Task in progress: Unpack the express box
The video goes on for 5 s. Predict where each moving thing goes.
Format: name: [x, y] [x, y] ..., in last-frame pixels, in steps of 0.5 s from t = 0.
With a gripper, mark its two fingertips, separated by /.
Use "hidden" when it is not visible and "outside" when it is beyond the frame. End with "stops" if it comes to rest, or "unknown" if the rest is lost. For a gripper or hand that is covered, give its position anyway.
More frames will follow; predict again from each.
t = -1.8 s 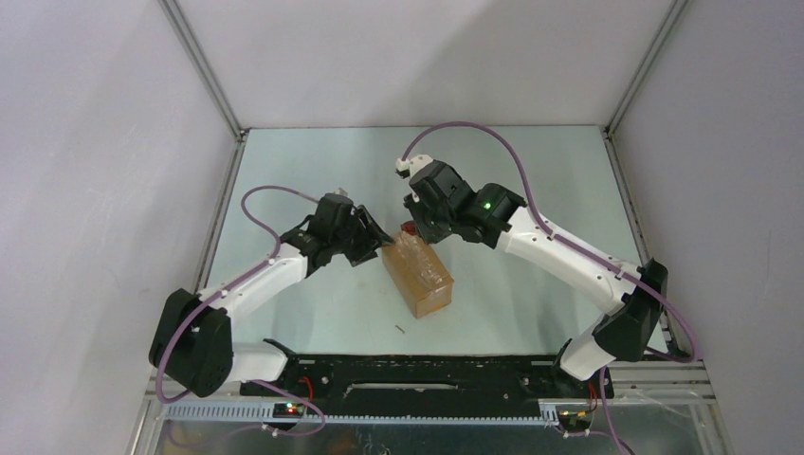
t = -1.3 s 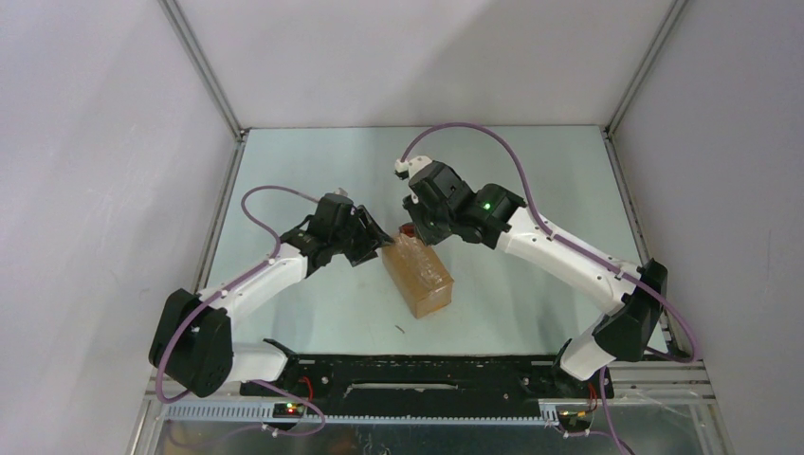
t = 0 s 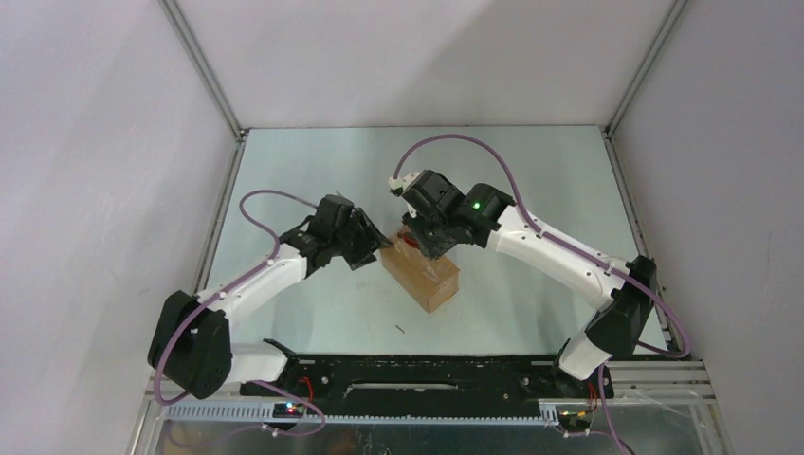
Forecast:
red and black utility knife: [418, 241] [425, 250] [427, 234] [428, 263] [444, 277] [460, 256] [469, 234] [468, 213] [473, 189] stops
robot's left gripper: [375, 257]/[390, 244] [373, 256]/[388, 243] [361, 238]/[389, 223] [393, 213]/[407, 237] [427, 263]/[424, 288] [430, 286]/[430, 287] [453, 251]/[452, 253] [456, 236]/[456, 237] [459, 220]/[459, 220] [458, 221]/[457, 222] [448, 220]/[448, 222]
robot's right gripper: [428, 250]/[432, 247] [436, 257]/[440, 254] [437, 243]/[442, 239] [446, 270]/[450, 266] [457, 285]/[460, 281] [460, 280]/[465, 274] [440, 223]/[463, 211] [441, 196]/[465, 188] [432, 206]/[449, 200] [441, 191]/[444, 190] [447, 189]/[451, 187]

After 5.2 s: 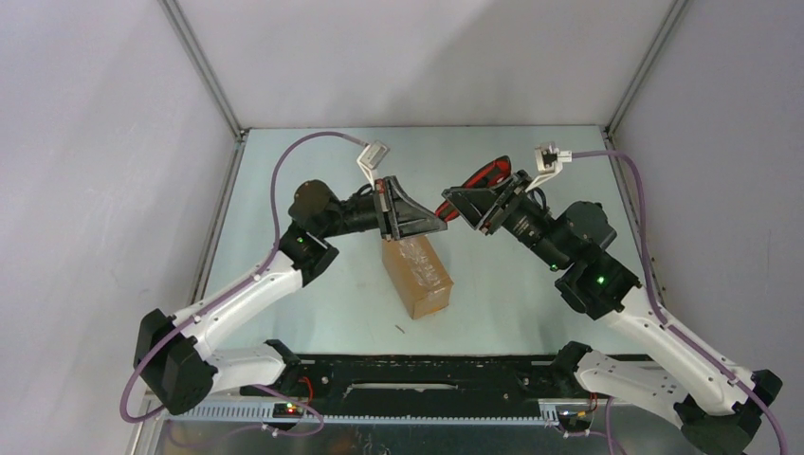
red and black utility knife: [475, 187] [475, 184] [473, 185] [460, 187] [424, 193] [412, 200] [412, 208] [410, 213] stops
robot's left gripper: [448, 223]/[448, 223] [447, 223]/[447, 223] [447, 226]/[447, 226] [417, 220]/[430, 218] [360, 245]/[386, 229] [372, 245]/[394, 227] [377, 251]/[395, 235] stops
robot's right gripper: [445, 190]/[449, 188] [428, 197]/[440, 191] [433, 195]/[441, 191] [437, 189]/[441, 188] [407, 197]/[413, 196] [398, 199]/[404, 197] [401, 203]/[408, 202] [399, 207]/[405, 206] stops

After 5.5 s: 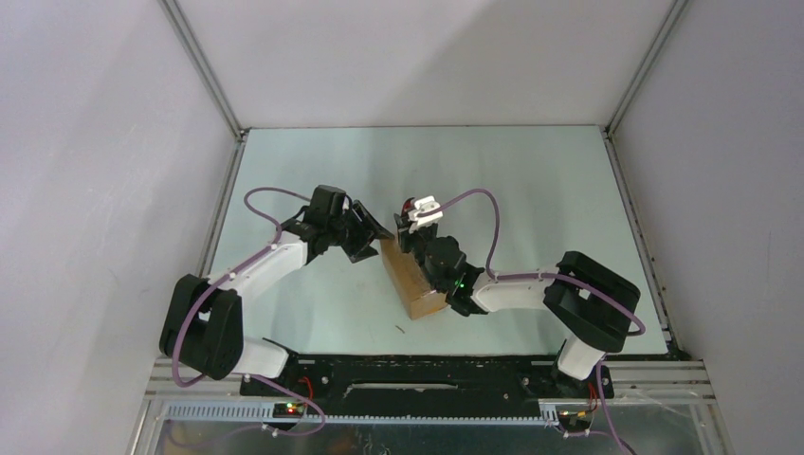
taped brown cardboard box: [416, 275] [417, 278] [418, 280] [422, 277] [428, 272] [431, 272] [432, 272] [433, 277] stops
red and black utility knife: [408, 220] [411, 222] [412, 223] [413, 222] [415, 219] [416, 216] [420, 216] [420, 221] [421, 226] stops
robot's left gripper: [377, 251]/[391, 236] [373, 253]/[386, 237] [367, 255]/[388, 233] [389, 270]/[402, 256] [404, 266]/[407, 253] [394, 256]/[404, 243] stops
robot's right gripper: [398, 212]/[404, 210] [402, 221]/[408, 219] [399, 221]/[405, 219] [398, 222]/[404, 219] [402, 220]/[407, 217] [403, 219]/[409, 216] [408, 218]/[413, 215] [409, 222]/[414, 220] [410, 228]/[416, 225] stops

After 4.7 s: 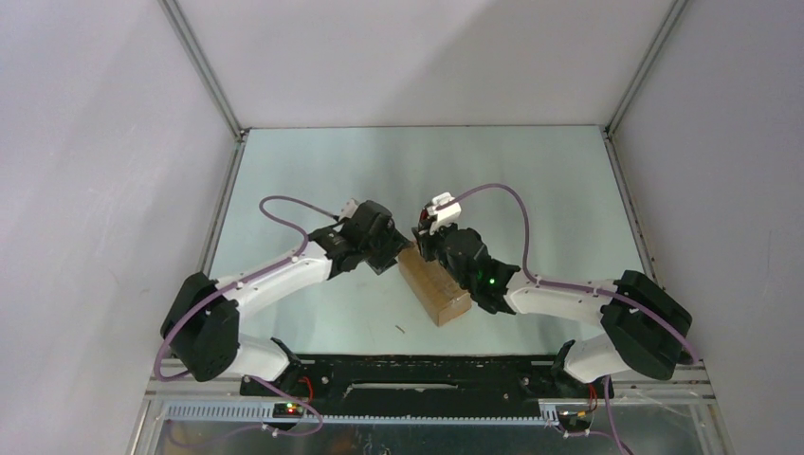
red and black utility knife: [425, 227] [425, 225] [426, 226] [428, 229] [430, 234] [425, 232] [418, 224] [415, 222] [412, 222] [410, 224] [408, 227]
robot's left gripper: [395, 259]/[409, 244] [397, 259]/[410, 244] [398, 260]/[412, 246] [399, 260]/[412, 246] [399, 260]/[412, 246] [389, 266]/[410, 246] [383, 265]/[404, 245] [397, 274]/[415, 257] [402, 273]/[415, 257] [401, 273]/[412, 258] [376, 265]/[393, 243]

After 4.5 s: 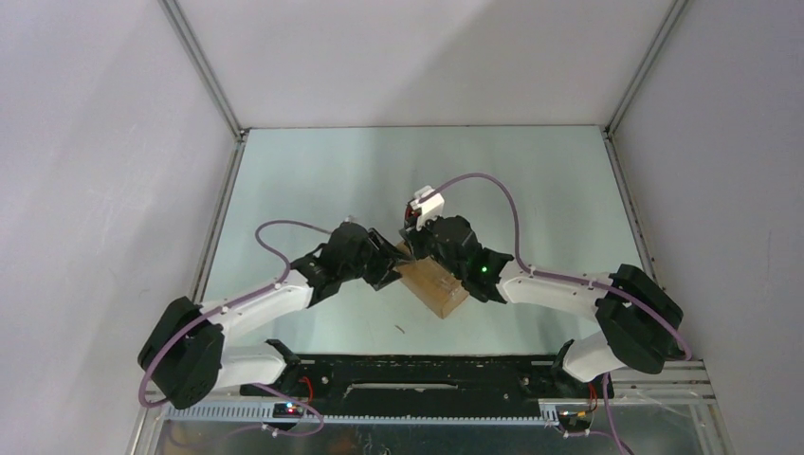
taped brown cardboard box: [431, 277] [426, 279] [422, 284] [420, 288] [420, 288] [421, 290] [425, 290] [431, 295] [427, 292] [425, 287] [427, 284]
red and black utility knife: [410, 224] [408, 227] [403, 237] [398, 245] [398, 245] [400, 245] [403, 246] [415, 249] [413, 245] [412, 240] [414, 235]
robot's left gripper: [400, 272]/[411, 258] [373, 265]/[391, 241] [369, 256]/[392, 228] [366, 270]/[390, 242] [372, 273]/[396, 248] [376, 271]/[399, 247] [376, 270]/[399, 248] [364, 278]/[389, 257] [360, 266]/[385, 245] [389, 272]/[406, 255] [393, 273]/[405, 257]
robot's right gripper: [401, 230]/[407, 227] [399, 232]/[404, 229] [391, 244]/[396, 240] [389, 247]/[393, 243] [388, 248]/[393, 243] [391, 246]/[396, 241] [394, 247]/[398, 242] [407, 254]/[412, 249] [408, 239]/[414, 237] stops

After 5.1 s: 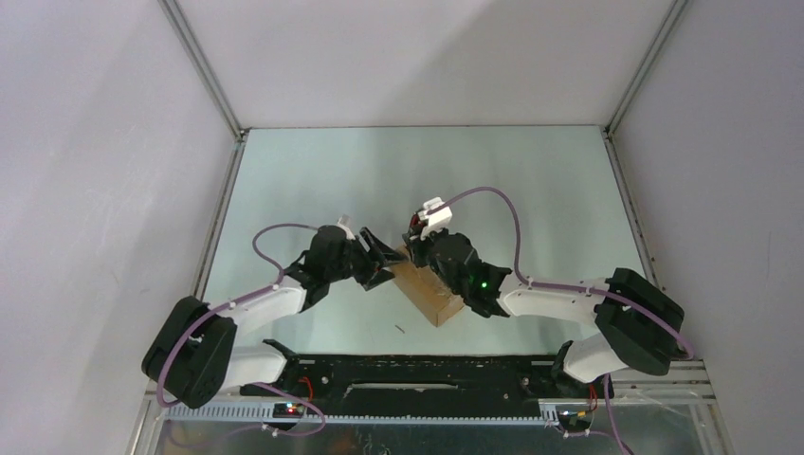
robot's left gripper: [393, 273]/[405, 258] [395, 271]/[407, 257] [391, 272]/[402, 257] [387, 265]/[398, 249] [393, 262]/[405, 246] [394, 262]/[406, 246] [393, 264]/[405, 248] [369, 279]/[391, 257] [378, 256]/[399, 236] [383, 266]/[401, 246] [387, 264]/[400, 246]

